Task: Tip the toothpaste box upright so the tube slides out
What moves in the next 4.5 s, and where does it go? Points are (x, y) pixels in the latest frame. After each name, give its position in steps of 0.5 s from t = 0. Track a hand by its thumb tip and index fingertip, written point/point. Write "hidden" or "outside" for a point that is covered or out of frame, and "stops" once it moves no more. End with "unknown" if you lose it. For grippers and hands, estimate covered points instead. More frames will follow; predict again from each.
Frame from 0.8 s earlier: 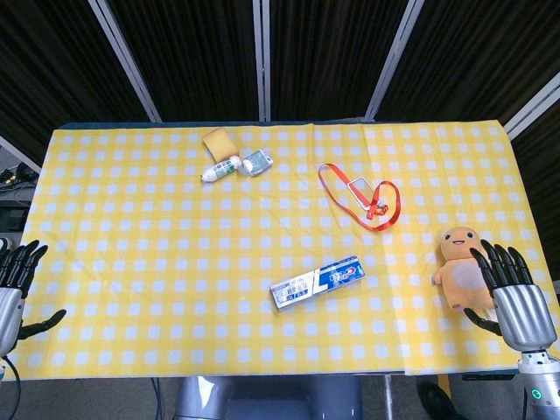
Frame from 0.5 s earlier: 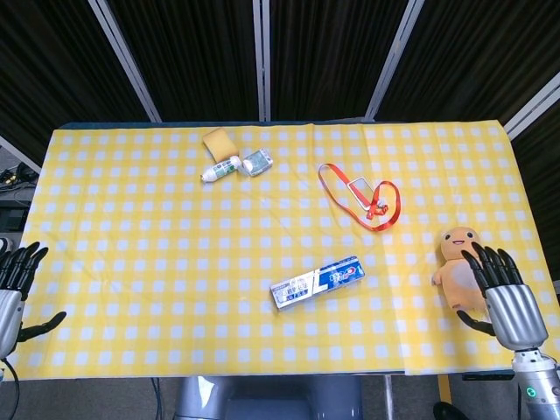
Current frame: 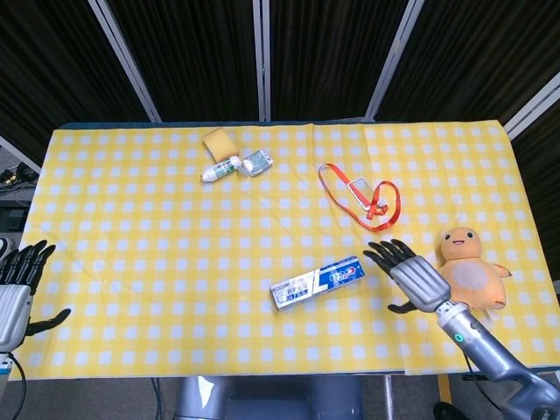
blue and white toothpaste box: (317, 282) (317, 282) (317, 285) (314, 271) (332, 220) (338, 195) (344, 190) (358, 188) (357, 212) (334, 253)
right robot hand: (389, 307)/(364, 252) (350, 302)/(319, 256) (333, 296)/(317, 268) (332, 280)/(313, 255) (352, 229)/(317, 225) (361, 201)/(319, 208) (369, 193)/(329, 198) (388, 191)/(359, 180) (391, 216)/(378, 184) (367, 257)/(350, 216)

